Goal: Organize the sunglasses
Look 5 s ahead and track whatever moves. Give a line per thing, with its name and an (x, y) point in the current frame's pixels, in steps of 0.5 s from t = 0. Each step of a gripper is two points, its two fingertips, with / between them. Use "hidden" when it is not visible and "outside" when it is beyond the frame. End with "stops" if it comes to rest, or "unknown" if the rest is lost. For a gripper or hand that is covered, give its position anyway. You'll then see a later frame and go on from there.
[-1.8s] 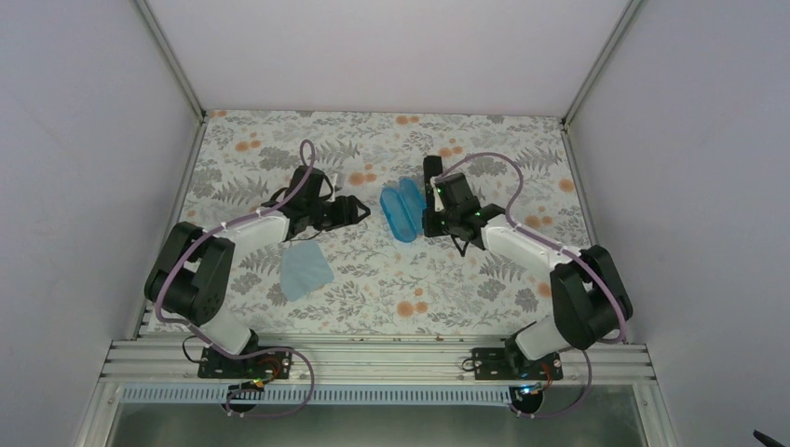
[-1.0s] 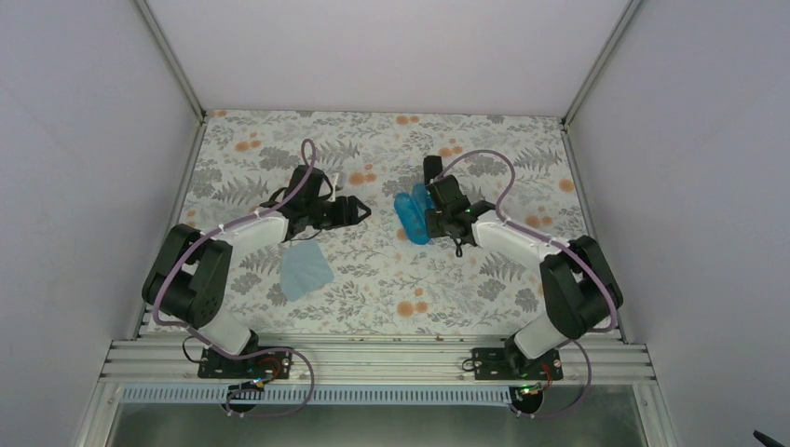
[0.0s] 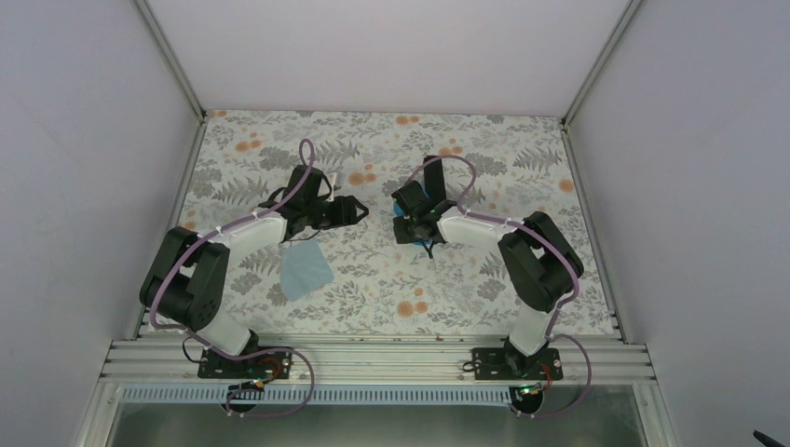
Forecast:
light blue cleaning cloth: (305, 269) (305, 269) (305, 269) (305, 269) (304, 271) (307, 274) (342, 278) (375, 279) (383, 279) (383, 279) (391, 270)
robot's left gripper: (349, 215)/(367, 211) (348, 216)/(367, 212) (347, 214)/(366, 210) (308, 180)/(330, 173) (260, 170)/(285, 158) (261, 174)/(287, 162) (270, 176)/(296, 165) (308, 200)/(330, 194) (328, 242)/(344, 238) (333, 245)/(349, 241) (342, 253)/(358, 249)
robot's right gripper: (402, 231)/(410, 229) (415, 232)/(422, 231) (418, 230)/(431, 226) (356, 244)/(373, 236) (311, 275)/(324, 267) (328, 271)/(334, 267) (361, 275)/(362, 274) (399, 285)/(412, 281) (393, 251)/(405, 248) (393, 252)/(396, 251) (411, 245)/(412, 245)

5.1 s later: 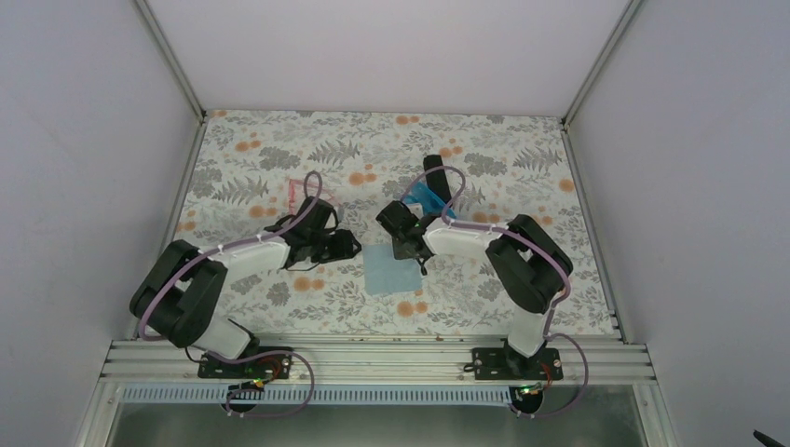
robot's left gripper: (345, 251)/(360, 247) (351, 243)/(364, 242) (357, 247)/(368, 246) (364, 248)/(372, 248) (366, 248)/(368, 248) (366, 248)/(367, 248) (366, 240)/(367, 240) (366, 242)/(366, 242) (364, 253)/(364, 253) (364, 259)/(364, 259) (365, 262)/(365, 262)
robot's right gripper: (412, 245)/(415, 244) (415, 239)/(425, 239) (408, 242)/(417, 241) (409, 246)/(418, 245) (409, 244)/(416, 243) (411, 241)/(413, 241) (411, 238)/(412, 238) (411, 243)/(412, 242) (411, 250)/(412, 250) (412, 257)/(413, 257) (411, 264)/(412, 264)

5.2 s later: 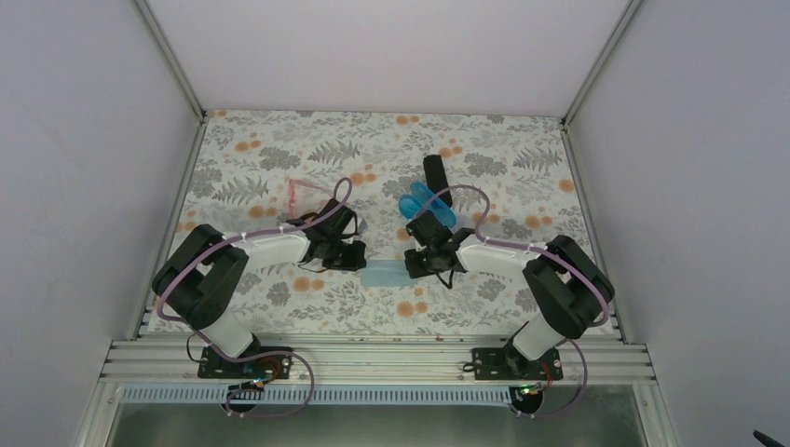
light blue cleaning cloth: (388, 273) (388, 273) (388, 273) (388, 273) (387, 273) (385, 273) (384, 273) (383, 272) (387, 265) (400, 244) (412, 221)
robot's left gripper: (364, 264)/(365, 264) (358, 269)/(366, 269) (367, 256)/(369, 256) (371, 265)/(372, 265) (368, 264)/(369, 264) (354, 262)/(365, 260) (349, 275)/(360, 273) (359, 273)/(361, 272) (362, 267)/(363, 267) (382, 232)/(382, 232) (399, 202)/(400, 202)
robot's right gripper: (412, 267)/(413, 267) (407, 271)/(416, 269) (393, 260)/(401, 258) (385, 263)/(390, 263) (404, 260)/(414, 261) (416, 264)/(435, 264) (407, 272)/(419, 272) (407, 270)/(409, 270) (405, 269)/(406, 269) (417, 247)/(418, 248) (432, 229)/(433, 230)

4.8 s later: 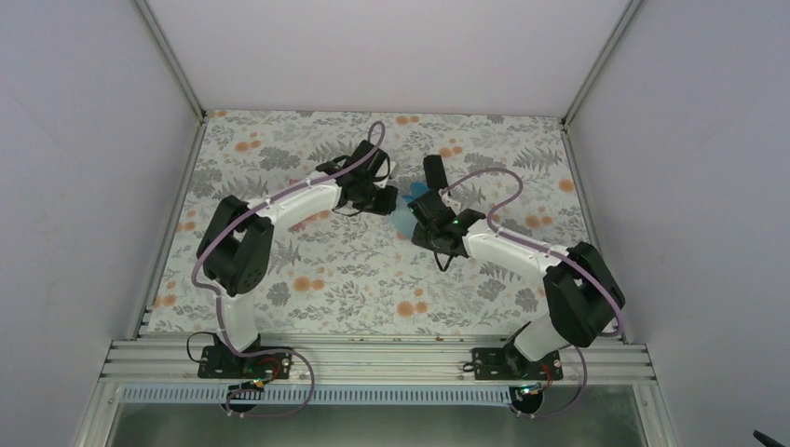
robot's left gripper: (394, 208)/(394, 208) (405, 201)/(405, 201) (407, 194)/(407, 195) (405, 199)/(406, 199) (405, 199)/(407, 199) (402, 191)/(409, 193) (409, 197)/(411, 197) (408, 208)/(409, 208) (407, 205)/(409, 206) (410, 199)/(411, 199) (407, 206)/(408, 206)
robot's right gripper: (429, 236)/(430, 236) (436, 224)/(437, 225) (435, 224)/(436, 224) (436, 227)/(437, 227) (435, 229)/(436, 230) (432, 217)/(441, 222) (428, 221)/(432, 222) (425, 227)/(427, 228) (425, 225)/(430, 226) (409, 219)/(426, 220) (405, 227)/(424, 226)

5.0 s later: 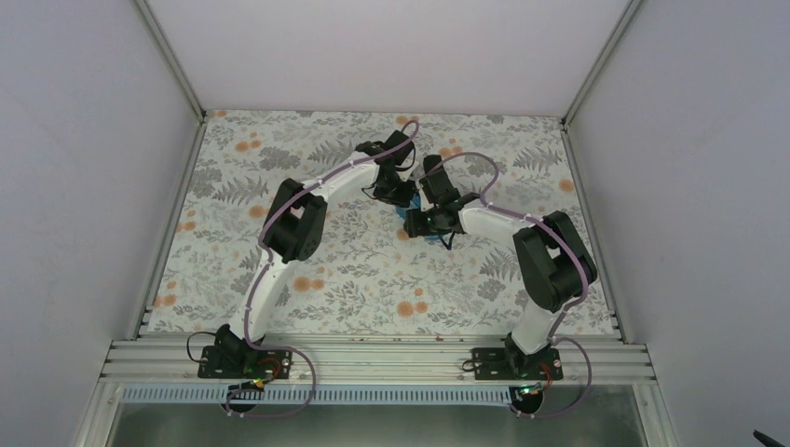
pink sunglasses: hidden hidden hidden hidden (306, 202) (307, 201) (312, 193) (364, 166) (393, 176) (387, 165) (392, 164)
robot's left gripper: (407, 206)/(408, 206) (406, 205)/(407, 206) (405, 205)/(407, 205) (383, 187)/(391, 188) (287, 199)/(297, 195) (290, 205)/(294, 204) (296, 196)/(299, 195) (361, 163)/(363, 164) (388, 176)/(390, 178) (380, 164)/(383, 164) (390, 162)/(392, 161)
robot's right gripper: (405, 227)/(424, 226) (405, 232)/(424, 231) (406, 233)/(425, 231) (410, 204)/(432, 203) (412, 209)/(432, 209) (411, 210)/(431, 210) (412, 209)/(431, 210) (421, 174)/(438, 172) (420, 161)/(435, 161) (413, 181)/(423, 179) (397, 180)/(403, 180)

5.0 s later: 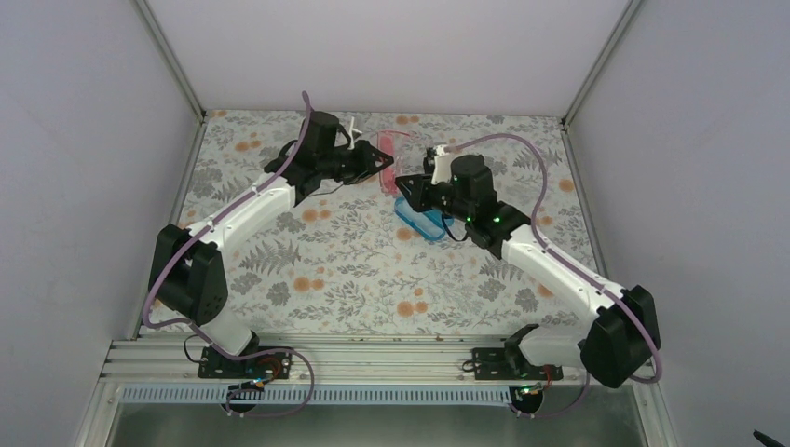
pink sunglasses: (393, 164) (386, 164) (386, 177) (386, 188) (376, 190) (374, 191) (382, 194) (394, 182) (400, 182) stops
robot's left gripper: (390, 162)/(392, 161) (386, 162)/(388, 161) (380, 179)/(383, 179) (389, 186)/(391, 187) (377, 186)/(380, 187) (374, 189)/(376, 190) (384, 196)/(386, 197) (395, 176)/(398, 178) (399, 177)/(401, 180) stops
robot's right gripper: (397, 180)/(402, 180) (398, 180)/(406, 179) (413, 151)/(422, 149) (391, 174)/(397, 174) (422, 184)/(438, 188) (443, 233)/(460, 240) (412, 198)/(427, 201) (414, 171)/(429, 175) (409, 172)/(420, 175) stops

